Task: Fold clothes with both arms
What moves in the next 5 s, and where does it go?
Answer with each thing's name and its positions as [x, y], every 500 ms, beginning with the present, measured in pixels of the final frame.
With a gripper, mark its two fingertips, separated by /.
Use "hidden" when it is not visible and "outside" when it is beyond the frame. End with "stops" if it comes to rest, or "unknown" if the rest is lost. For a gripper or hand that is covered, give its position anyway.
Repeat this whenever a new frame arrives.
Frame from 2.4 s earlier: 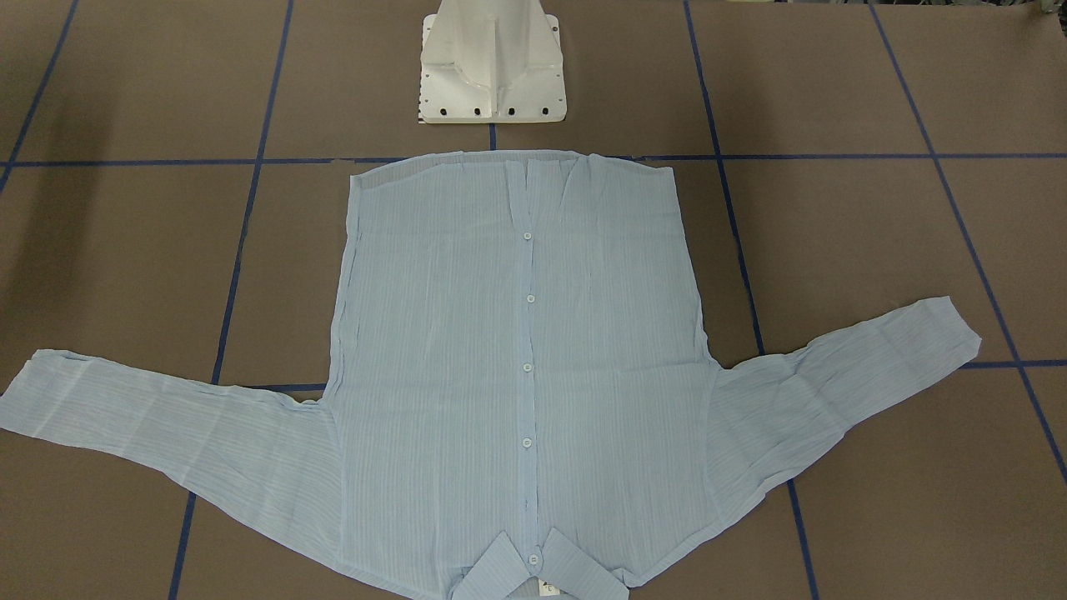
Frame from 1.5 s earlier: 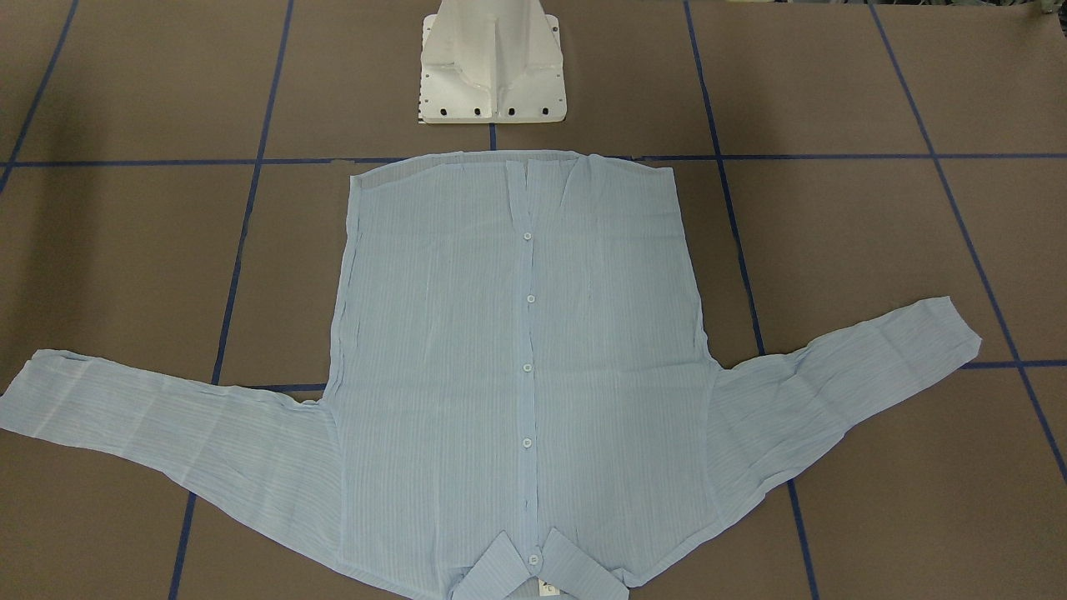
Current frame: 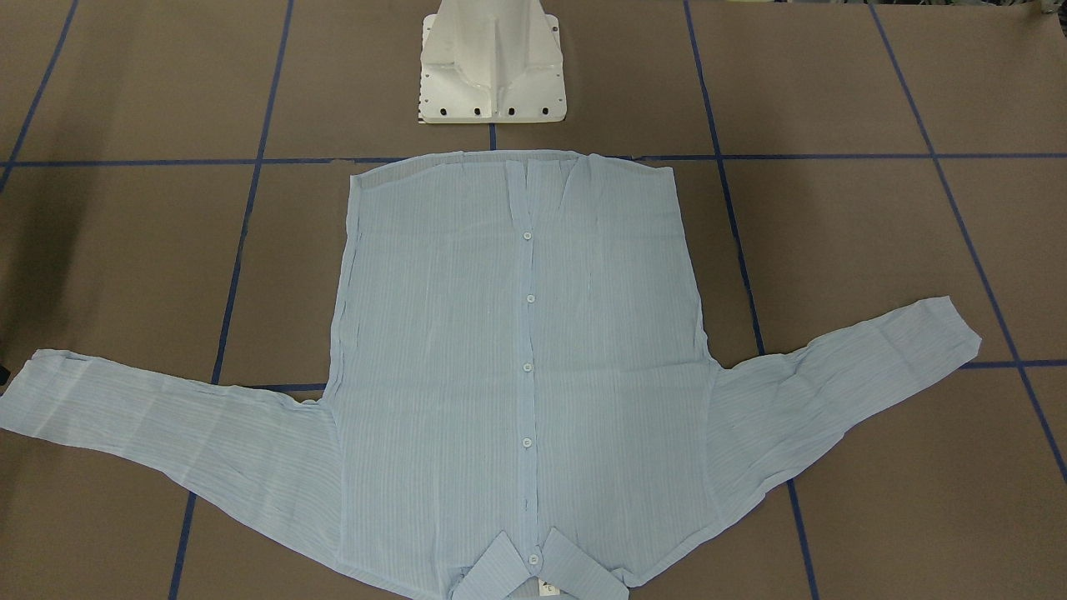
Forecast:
light blue button-up shirt: [509, 385] [509, 385] [509, 385] [509, 385] [509, 385] [517, 385] [527, 385] [541, 384] [554, 383] stops
robot's right gripper: [2, 381]/outside [19, 394]/outside [20, 401]/outside [16, 404]/outside [3, 411]/[3, 411] [20, 401]/[20, 401] [131, 387]/[131, 387] [331, 388]/[331, 388] [475, 369]/[475, 369] [557, 337]/[557, 337] [616, 334]/[616, 334]

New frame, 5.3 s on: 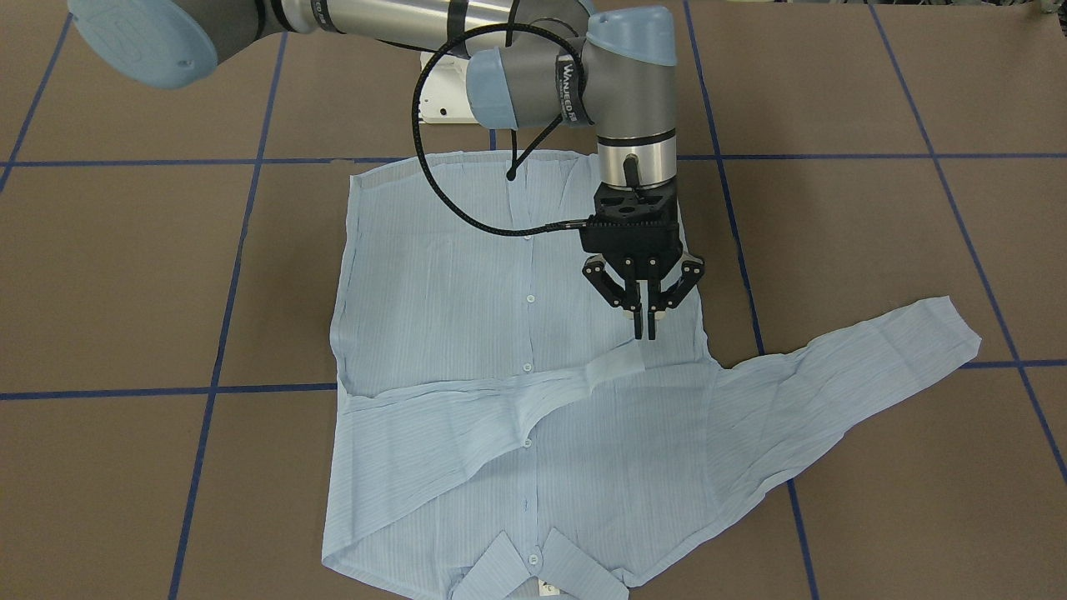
robot's left gripper: outside outside outside outside/[1008, 277] [1016, 313]/[954, 296] [983, 316]/[924, 299] [971, 316]/[916, 300] [964, 305]/[924, 293] [961, 303]/[925, 292] stops
robot's right gripper: [649, 336]/[643, 336] [676, 330]/[617, 327] [526, 334]/[451, 333] [290, 303]/[209, 315] [102, 286]/[19, 307] [64, 274]/outside stops

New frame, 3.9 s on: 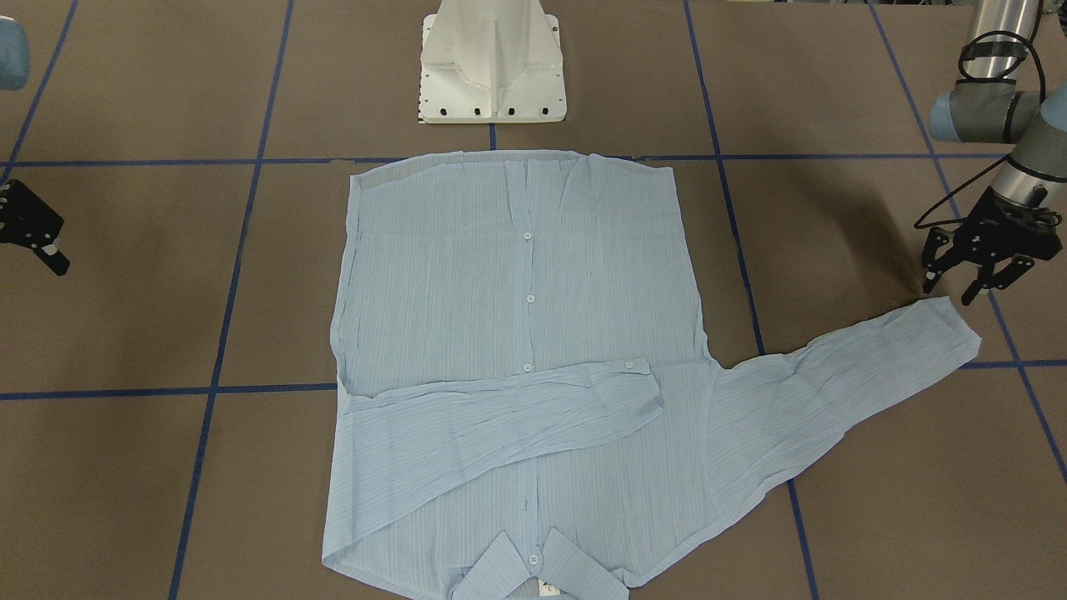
light blue button-up shirt: [563, 380] [563, 380] [563, 380] [563, 380] [560, 380] [557, 380] [554, 380] [533, 379] stops
robot's left gripper: [962, 303]/[925, 292] [961, 304]/[924, 293] [956, 306]/[925, 296] [942, 303]/[935, 301] [929, 302]/[929, 302] [899, 304]/[898, 304] [797, 318]/[797, 317] [599, 293]/[599, 292] [495, 310]/[495, 310] [461, 325]/[431, 317] [502, 319]/[437, 298]
robot's right gripper: [63, 272]/outside [64, 272]/outside [64, 272]/outside [64, 272]/outside [65, 272]/outside [65, 273]/outside [64, 272]/outside [64, 272]/outside [64, 272]/outside [65, 274]/outside [105, 272]/[31, 290]

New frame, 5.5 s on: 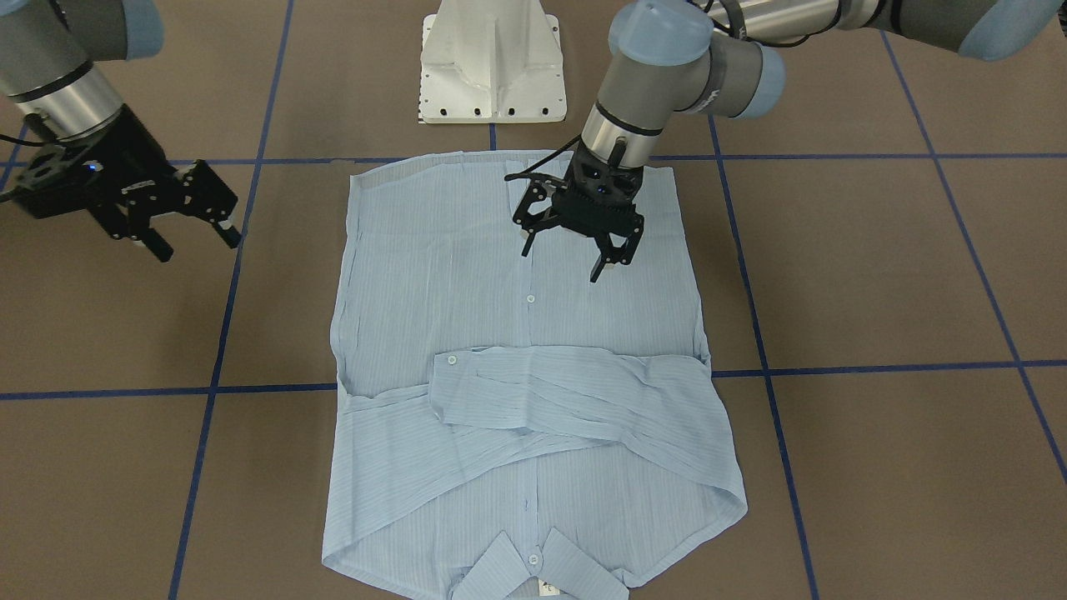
robot's left gripper: [590, 279]/[528, 255] [672, 219]/[615, 200] [669, 183]/[619, 176] [669, 178]/[634, 177] [679, 182]/[646, 183] [676, 180]/[647, 180] [669, 177]/[653, 177] [657, 172]/[657, 172] stops
robot's right gripper: [237, 245]/[173, 258] [321, 187]/[265, 196] [329, 170]/[274, 174] [330, 170]/[276, 173] [334, 168]/[279, 172] [335, 168]/[280, 171] [336, 166]/[281, 170] [343, 163]/[290, 166] [355, 179]/[315, 179] [360, 182]/[335, 182] [364, 181]/[343, 181]

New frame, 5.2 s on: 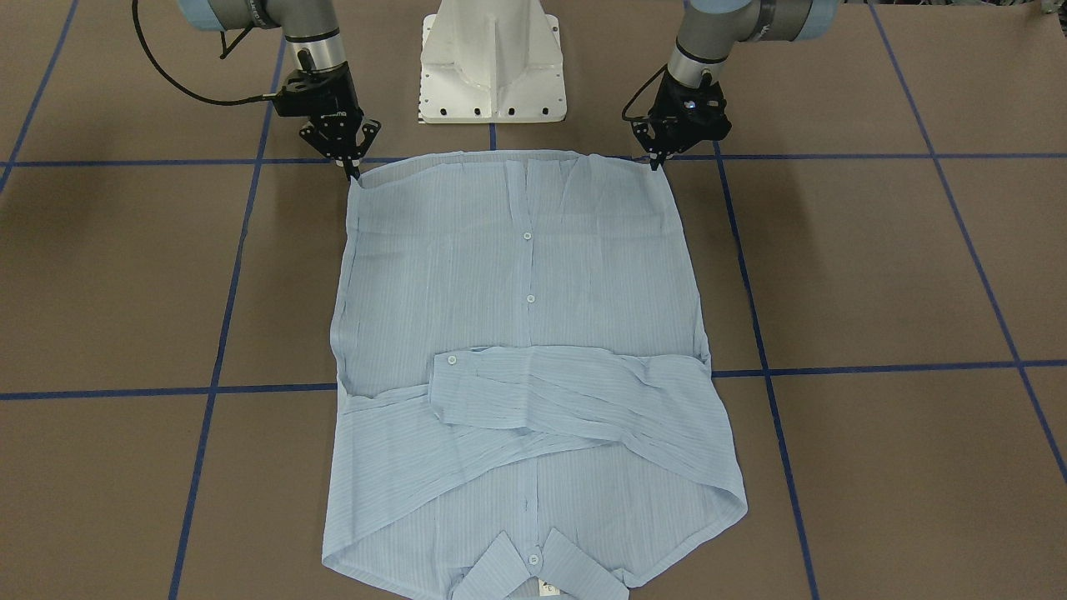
light blue button-up shirt: [527, 378] [527, 375] [520, 298] [515, 234] [524, 264] [532, 305] [537, 313] [542, 320] stops
robot's left gripper: [654, 169]/[654, 169] [648, 159]/[648, 159] [626, 66]/[625, 66] outside [657, 79]/[657, 79] [698, 179]/[698, 179] [716, 248]/[716, 248] [726, 316]/[726, 316] [744, 342]/[744, 342] [751, 330]/[722, 327] [767, 278]/[707, 267]
robot's right gripper: [358, 182]/[350, 182] [353, 178]/[352, 178] [323, 122]/[322, 122] [307, 49]/[306, 49] [364, 108]/[363, 108] [388, 205]/[387, 205] [382, 311]/[382, 311] [376, 376]/[375, 376] [378, 385]/[377, 385] [393, 385]/[363, 384] [408, 362]/[344, 364]

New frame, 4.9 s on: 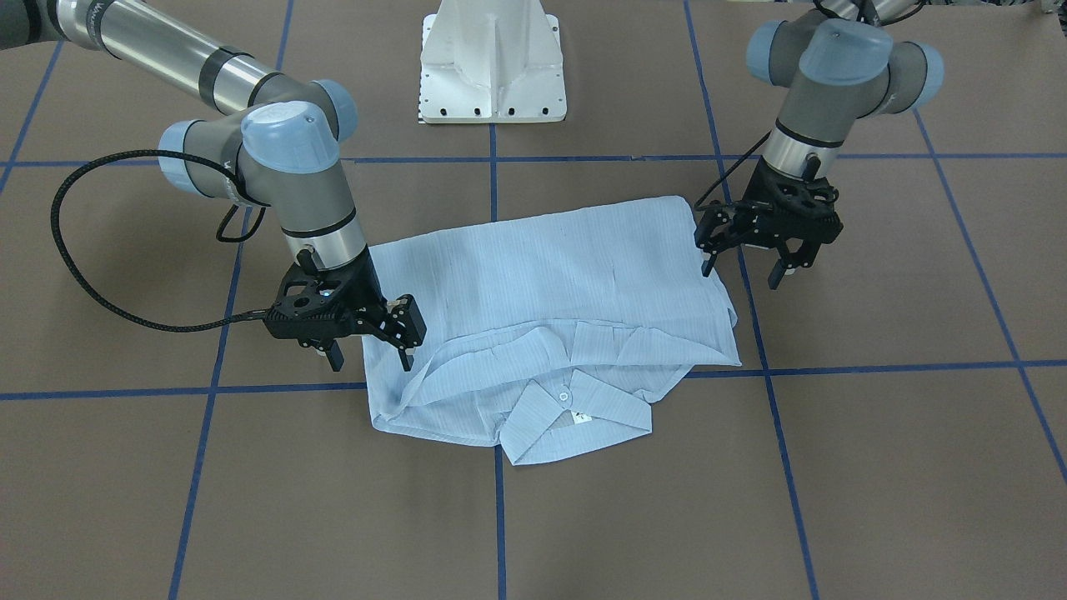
light blue button-up shirt: [545, 322] [545, 322] [545, 322] [551, 321] [557, 320] [579, 333] [610, 377] [631, 409] [644, 429] stops
robot's left gripper: [767, 288]/[707, 277] [738, 251]/[682, 240] [701, 226]/[651, 218] [685, 216]/[651, 212] [675, 209]/[674, 209] [740, 253]/[739, 253] [786, 392]/[786, 392] [803, 518]/[802, 519] [876, 511]/[830, 504] [921, 465]/[846, 450] [916, 459]/[842, 445]
robot's right gripper: [406, 369]/[345, 369] [409, 353]/[345, 355] [409, 352]/[345, 354] [409, 352]/[346, 354] [413, 349]/[349, 352] [416, 346]/[353, 349] [423, 340]/[360, 344] [428, 327]/[365, 331] [459, 324]/[398, 324] [518, 357]/[460, 344] [531, 398]/[483, 386]

